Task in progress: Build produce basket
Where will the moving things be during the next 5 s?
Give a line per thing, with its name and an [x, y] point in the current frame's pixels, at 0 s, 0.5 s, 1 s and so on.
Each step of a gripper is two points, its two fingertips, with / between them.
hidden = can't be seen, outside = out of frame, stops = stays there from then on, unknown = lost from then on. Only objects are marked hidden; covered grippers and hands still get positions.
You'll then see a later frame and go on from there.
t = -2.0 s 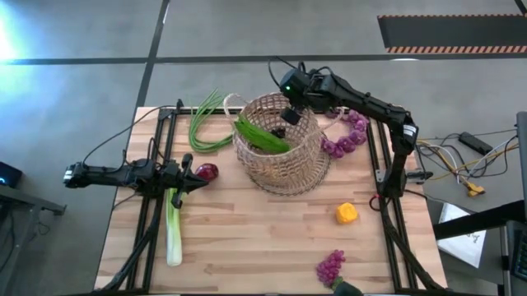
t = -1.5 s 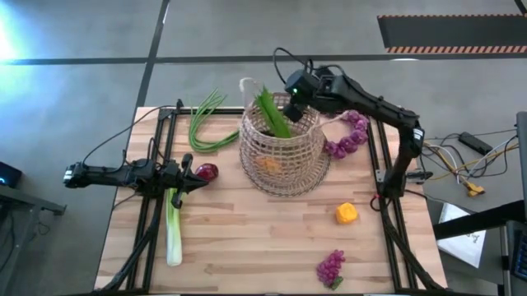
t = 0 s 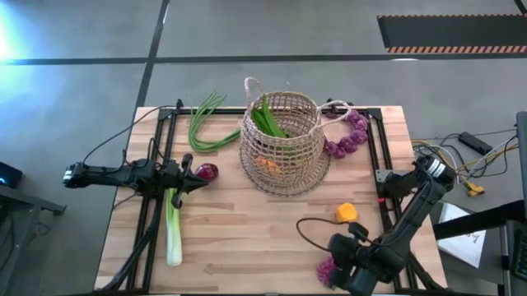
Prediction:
purple grape bunch: [331, 269] [331, 269] [330, 268] [324, 262] [321, 255] [320, 249] [321, 249] [323, 248] [314, 239] [290, 194] [279, 114]
robot's right gripper: [332, 255]/[335, 250] [342, 273]/[348, 260] [340, 285]/[345, 274] [323, 272]/[326, 264] [313, 258]/[313, 258] [309, 258]/[309, 258] [304, 258]/[303, 247] [306, 253]/[305, 244] [303, 236]/[303, 235] [279, 190]/[279, 190] [273, 101]/[273, 100]

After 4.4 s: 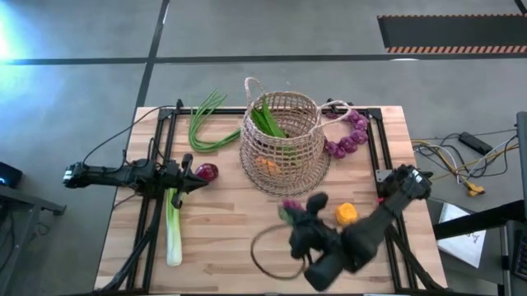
purple grape bunch: [292, 214] [278, 113] [282, 119] [287, 125] [290, 130] stops
red onion: [207, 173] [207, 173] [207, 173] [207, 173] [207, 173] [207, 173] [207, 173] [207, 173] [207, 173] [212, 174] [225, 179]
robot's left gripper: [208, 184]/[208, 184] [208, 184]/[208, 184] [208, 184]/[208, 184] [208, 184]/[208, 184] [208, 184]/[208, 184] [208, 184]/[208, 184] [207, 181]/[207, 181] [211, 168]/[211, 168] [211, 173]/[212, 180] [202, 169]/[202, 187] [219, 167]/[218, 185]
robot's right gripper: [284, 206]/[284, 206] [270, 110]/[270, 109] [284, 107]/[284, 107] [290, 118]/[291, 114] [284, 110]/[287, 103] [283, 146]/[284, 142] [292, 220]/[293, 218] [287, 212]/[288, 210] [285, 197]/[286, 196] [280, 197]/[281, 196] [281, 202]/[282, 200]

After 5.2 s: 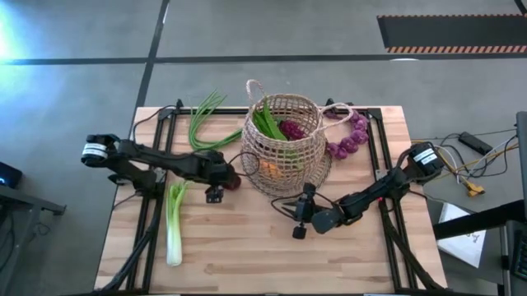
red onion: [230, 181] [237, 186] [243, 192] [254, 199] [268, 205] [272, 210] [273, 212] [271, 208] [276, 164] [287, 109] [289, 127]
robot's left gripper: [224, 170]/[223, 188] [234, 173]/[231, 191] [243, 179]/[238, 197] [252, 188]/[248, 207] [267, 195]/[265, 214] [271, 197]/[269, 216] [272, 203]/[270, 219] [271, 199]/[270, 217] [271, 123]/[274, 143] [279, 103]/[282, 117] [280, 123]/[282, 138]
robot's right gripper: [282, 206]/[282, 204] [282, 206]/[282, 204] [282, 206]/[282, 204] [282, 212]/[282, 210] [283, 215]/[284, 213] [279, 211]/[280, 209] [277, 214]/[277, 212] [288, 226]/[289, 224] [310, 228]/[311, 226] [319, 229]/[320, 227] [319, 230]/[320, 228]

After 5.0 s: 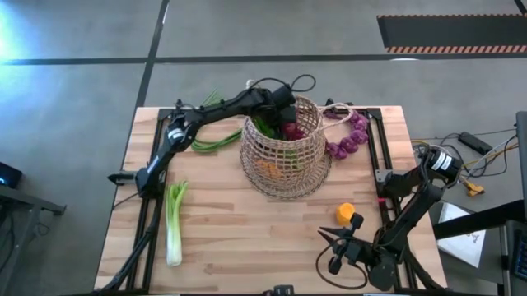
red onion: [289, 127] [288, 134] [290, 139] [292, 143] [293, 148] stops
celery stalk: [175, 224] [175, 224] [175, 224] [175, 224] [175, 224] [175, 224] [175, 224] [175, 224] [175, 223] [177, 223] [209, 217]
robot's left gripper: [280, 123]/[282, 138] [279, 131]/[279, 146] [278, 118]/[279, 135] [272, 132]/[271, 157] [237, 182]/[241, 207] [184, 212]/[198, 226] [169, 216]/[186, 222] [164, 216]/[182, 221] [165, 216]/[178, 220] [177, 216]/[182, 219] [213, 215]/[214, 216]

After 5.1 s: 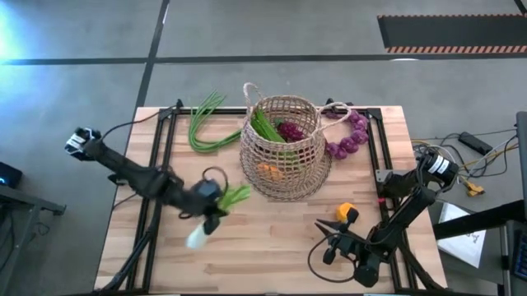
celery stalk: [217, 215] [266, 123] [287, 107] [289, 124] [289, 138] [290, 145] [296, 146] [301, 147] stops
robot's left gripper: [227, 208]/[228, 210] [273, 113]/[274, 116] [292, 97]/[293, 99] [293, 120]/[293, 121] [293, 135]/[293, 137] [292, 141]/[291, 149] [293, 139]/[292, 148] [284, 146]/[281, 154] [234, 136]/[237, 143] [208, 147]/[213, 153] [207, 137]/[215, 147]

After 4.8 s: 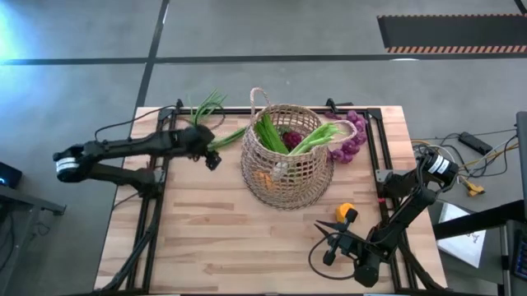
long green bean bundle: [208, 126] [209, 125] [210, 125] [211, 118] [219, 104] [231, 109] [244, 175] [261, 214] [266, 217] stops
robot's left gripper: [208, 143]/[217, 152] [209, 140]/[216, 150] [212, 143]/[214, 146] [198, 122]/[198, 123] [200, 104]/[200, 104] [204, 101]/[204, 101] [225, 169]/[225, 169] [260, 221]/[260, 221] [284, 231]/[284, 231] [281, 226]/[278, 237] [240, 221]/[240, 233]
robot's right gripper: [315, 223]/[316, 221] [314, 222]/[315, 220] [314, 222]/[315, 220] [314, 222]/[315, 220] [314, 222]/[315, 220] [309, 217]/[310, 215] [308, 228]/[309, 226] [318, 245]/[318, 243] [320, 256]/[321, 254] [306, 242]/[308, 236] [286, 238]/[289, 223]

